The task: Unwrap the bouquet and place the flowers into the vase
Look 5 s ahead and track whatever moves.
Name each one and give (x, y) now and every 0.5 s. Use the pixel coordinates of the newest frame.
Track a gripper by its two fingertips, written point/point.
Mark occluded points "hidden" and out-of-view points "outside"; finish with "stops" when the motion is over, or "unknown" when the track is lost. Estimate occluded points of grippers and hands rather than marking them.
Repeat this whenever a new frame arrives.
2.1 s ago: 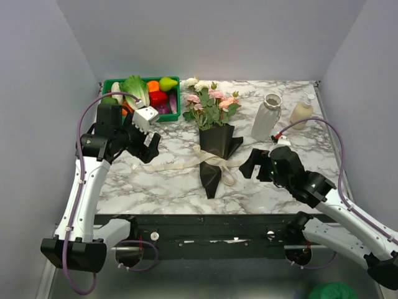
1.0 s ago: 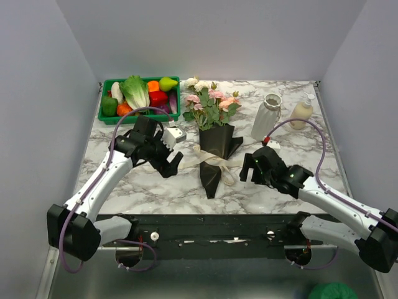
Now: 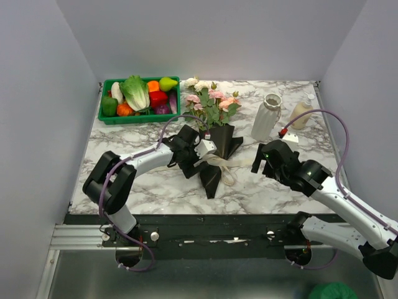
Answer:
cream ribbon: (202, 162) (204, 162) (205, 161) (204, 158) (201, 155) (199, 154) (200, 154) (202, 155) (200, 159) (202, 161) (208, 162)
robot's left gripper: (185, 158)/(194, 174) (191, 157)/(196, 166) (189, 160)/(190, 161) (181, 150)/(181, 150) (177, 141)/(177, 141) (175, 141)/(175, 141) (174, 143)/(174, 143) (170, 141)/(170, 141) (144, 137)/(144, 137) (109, 135)/(129, 145) (179, 130)/(188, 144)
robot's right gripper: (255, 164)/(276, 169) (256, 166)/(277, 171) (251, 165)/(273, 171) (243, 170)/(263, 170) (228, 172)/(246, 165) (222, 163)/(235, 158) (233, 164)/(233, 164) (250, 165)/(250, 165) (291, 151)/(291, 151) (295, 146)/(313, 159) (281, 141)/(302, 148)

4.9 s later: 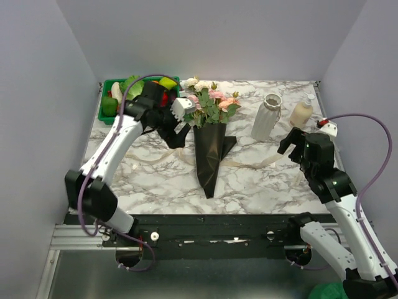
robot's left gripper: (173, 129)/(184, 145) (193, 122)/(200, 134) (194, 128)/(200, 140) (196, 126)/(202, 138) (199, 128)/(201, 133) (201, 126)/(203, 133) (195, 127)/(197, 134) (199, 130)/(199, 136) (200, 131)/(200, 135) (204, 130)/(204, 130) (215, 120)/(215, 121)
robot's right gripper: (283, 141)/(304, 149) (267, 144)/(287, 148) (263, 144)/(281, 146) (259, 146)/(277, 146) (257, 145)/(274, 145) (257, 145)/(273, 144) (254, 144)/(270, 143) (251, 146)/(266, 143) stops

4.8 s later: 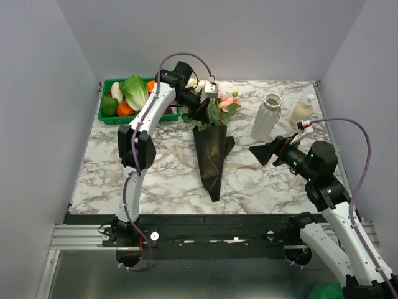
robot's left gripper: (209, 123)/(209, 123) (211, 121)/(210, 129) (202, 128)/(202, 134) (200, 132)/(201, 138) (199, 136)/(199, 136) (203, 126)/(203, 126) (204, 117)/(205, 125) (199, 126)/(200, 133) (199, 130)/(200, 136) (202, 133)/(202, 133) (203, 132)/(203, 132)
robot's right gripper: (251, 147)/(265, 144) (251, 147)/(265, 144) (249, 148)/(262, 145) (247, 148)/(260, 144) (247, 146)/(259, 143) (247, 147)/(259, 143) (247, 147)/(259, 144) (246, 149)/(257, 144) (244, 149)/(255, 144) stops

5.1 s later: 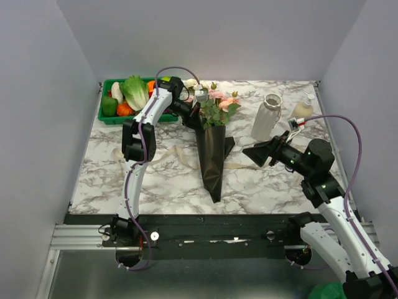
black wrapping paper: (213, 158) (212, 158) (212, 158) (212, 158) (213, 157) (215, 157) (216, 156) (216, 156) (224, 157) (232, 164) (235, 167)
robot's left gripper: (204, 131)/(204, 131) (211, 125)/(211, 125) (190, 125)/(194, 132) (163, 122)/(170, 129) (154, 119)/(162, 127) (153, 119)/(161, 127) (153, 118)/(161, 127) (154, 120)/(161, 128) (166, 148)/(173, 155) (205, 134)/(210, 146) (221, 141)/(224, 154)
robot's right gripper: (244, 149)/(254, 145) (246, 150)/(258, 146) (215, 182)/(233, 168) (210, 196)/(219, 178) (207, 194)/(213, 178) (212, 183)/(216, 176) (207, 169)/(210, 168) (226, 166)/(245, 168) (232, 164)/(252, 170) (251, 153)/(271, 159) (260, 157)/(278, 158)

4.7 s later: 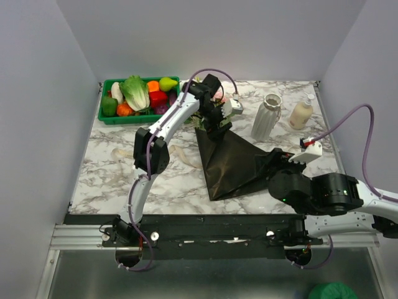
black wrapping paper: (235, 167) (235, 167) (234, 166) (233, 164) (233, 164) (232, 164) (231, 165) (223, 166) (220, 166) stops
robot's left gripper: (218, 130)/(221, 144) (219, 140)/(223, 153) (204, 138)/(210, 151) (197, 136)/(203, 147) (194, 136)/(201, 147) (191, 131)/(198, 143) (146, 93)/(161, 100) (131, 104)/(147, 110) (111, 100)/(133, 105) (174, 99)/(189, 111) (201, 126)/(214, 134)
robot's right gripper: (257, 155)/(276, 159) (254, 158)/(273, 158) (255, 173)/(273, 180) (253, 153)/(267, 159) (246, 145)/(256, 147) (245, 143)/(245, 143) (199, 141)/(199, 141) (147, 166)/(156, 159) (140, 158)/(154, 147) (216, 118)/(235, 113) (244, 138)/(262, 136)

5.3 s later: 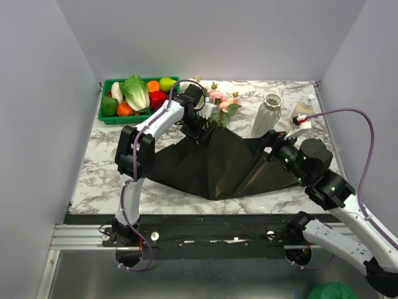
black wrapping paper: (220, 166) (219, 167) (218, 169) (216, 173) (227, 180) (225, 192) (218, 202) stops
robot's left gripper: (194, 140)/(207, 148) (199, 148)/(201, 149) (202, 148)/(202, 148) (210, 164)/(210, 164) (201, 198)/(201, 198) (206, 209)/(186, 232) (202, 169)/(197, 197) (163, 138)/(173, 150) (152, 147)/(165, 158) stops
robot's right gripper: (245, 139)/(263, 137) (244, 139)/(261, 138) (243, 139)/(261, 138) (256, 121)/(277, 120) (258, 124)/(279, 124) (240, 150)/(259, 149) (231, 157)/(248, 156) (211, 125)/(219, 124) (209, 126)/(216, 126) (212, 130)/(219, 129) (213, 131)/(213, 131)

